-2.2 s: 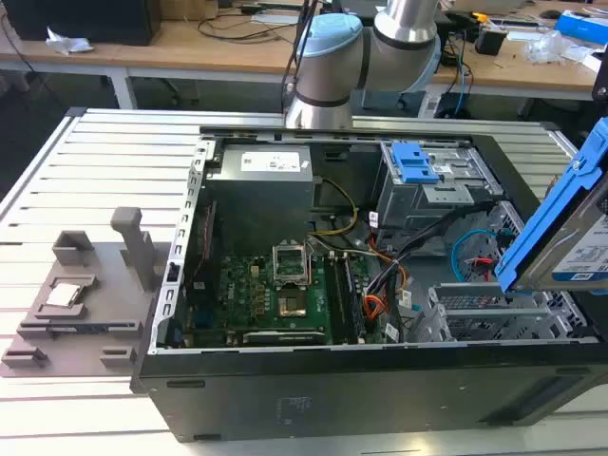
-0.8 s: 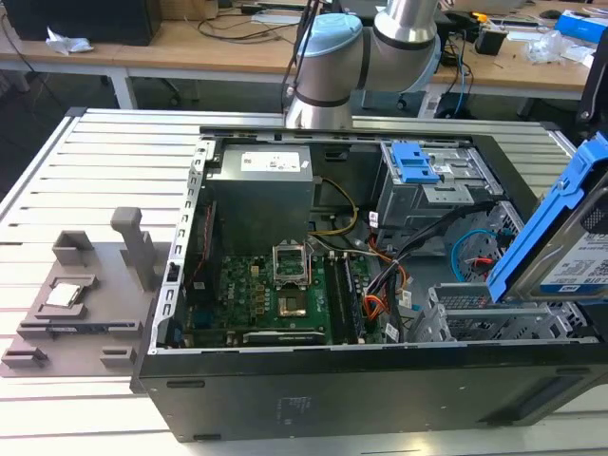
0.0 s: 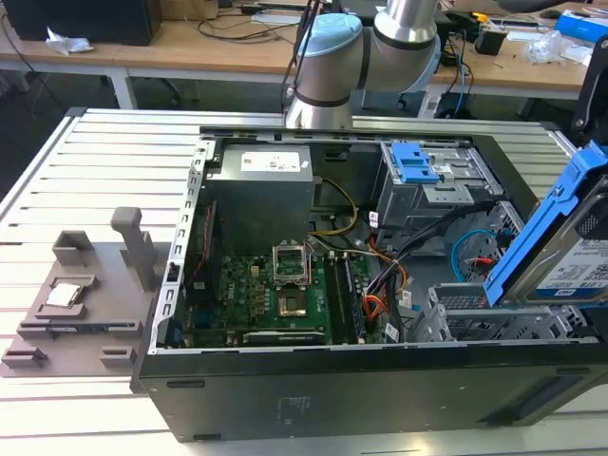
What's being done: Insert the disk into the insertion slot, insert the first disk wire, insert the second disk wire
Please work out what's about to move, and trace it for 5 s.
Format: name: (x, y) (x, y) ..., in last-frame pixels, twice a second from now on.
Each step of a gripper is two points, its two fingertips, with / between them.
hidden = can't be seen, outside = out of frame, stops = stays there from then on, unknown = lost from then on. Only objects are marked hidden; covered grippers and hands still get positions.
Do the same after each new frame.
hard drive in blue caddy: (598, 236) (596, 238) (593, 241) (590, 244) (588, 247) (586, 249) (584, 250) (583, 252) (581, 253) (569, 251) (555, 247)
gripper: (571, 201)/(592, 229) (569, 204)/(589, 231) (566, 207)/(587, 235) (563, 211)/(583, 239) (561, 214)/(580, 242) (559, 217)/(578, 244) (557, 219)/(576, 247) (555, 221)/(574, 248) (553, 223)/(572, 251) (538, 221)/(555, 249) (520, 215)/(535, 241)

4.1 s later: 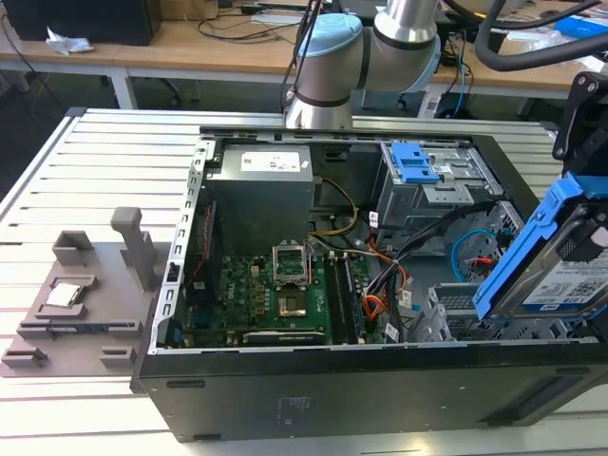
hard drive in blue caddy: (580, 254) (566, 250) (553, 246) (539, 242) (531, 242) (529, 243) (532, 244) (536, 245) (534, 248) (531, 252) (526, 259)
gripper: (552, 224)/(570, 251) (534, 220)/(551, 247) (517, 215)/(532, 240) (504, 212)/(518, 236) (501, 217)/(514, 241) (498, 222)/(510, 246) (502, 221)/(515, 245) (506, 221)/(520, 245) (503, 224)/(518, 248) (500, 229)/(513, 253) (496, 236)/(509, 260)

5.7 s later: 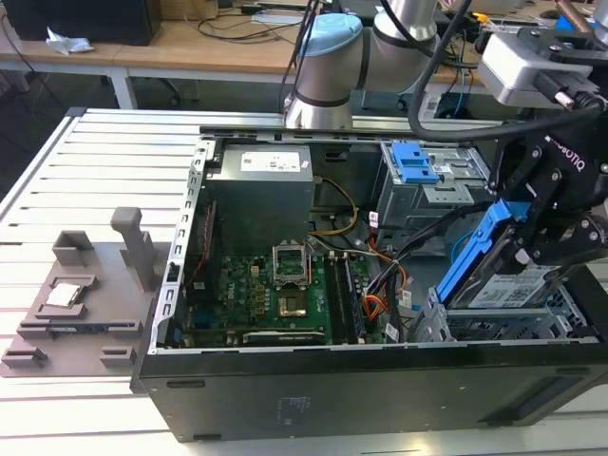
hard drive in blue caddy: (520, 266) (514, 272) (504, 285) (490, 308) (475, 331) stops
gripper: (491, 243)/(504, 267) (487, 249)/(499, 273) (485, 252)/(496, 276) (484, 252)/(497, 276) (483, 249)/(498, 279) (484, 251)/(497, 278) (490, 264)/(490, 265) (490, 264)/(490, 265) (497, 264)/(498, 265) (513, 266)/(513, 267) (514, 269)/(515, 269)

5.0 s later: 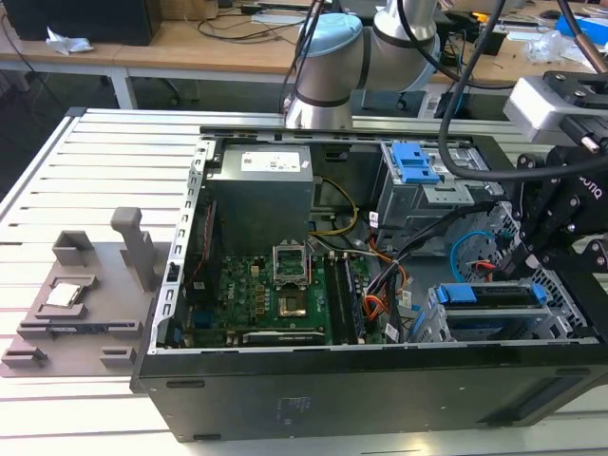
gripper: (514, 269)/(515, 269) (512, 275)/(512, 275) (512, 276)/(512, 277) (512, 276)/(512, 277) (512, 276)/(512, 277) (518, 268)/(518, 268) (519, 266)/(520, 267) (512, 253)/(522, 271) (508, 251)/(517, 268) (501, 261)/(510, 278) (498, 266)/(506, 283)

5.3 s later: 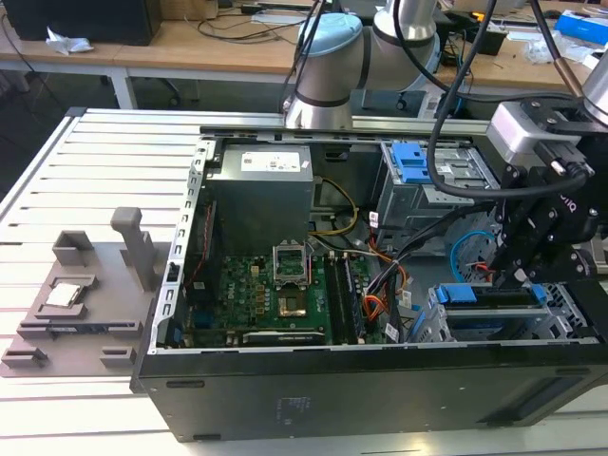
gripper: (497, 266)/(506, 283) (498, 268)/(505, 281) (500, 272)/(503, 278) (503, 278)/(506, 284) (510, 276)/(513, 283) (510, 275)/(513, 281) (508, 275)/(512, 281) (514, 275)/(517, 281) stops

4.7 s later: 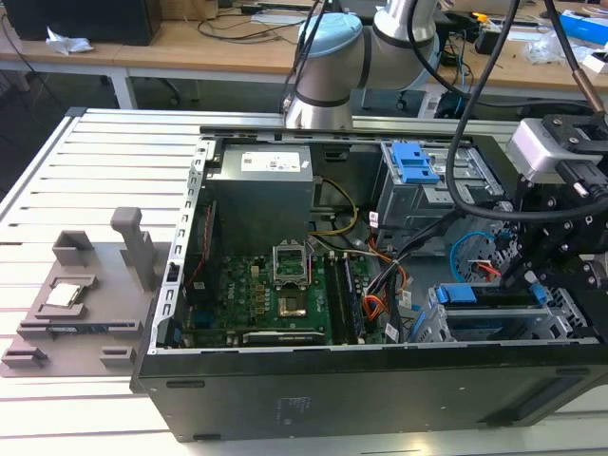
gripper: (512, 276)/(515, 282) (512, 279)/(515, 285) (514, 278)/(517, 284) (513, 278)/(517, 284) (513, 281)/(516, 287) (513, 283)/(516, 289) (511, 279)/(517, 292) (530, 259)/(534, 267) (547, 247)/(547, 248) stops

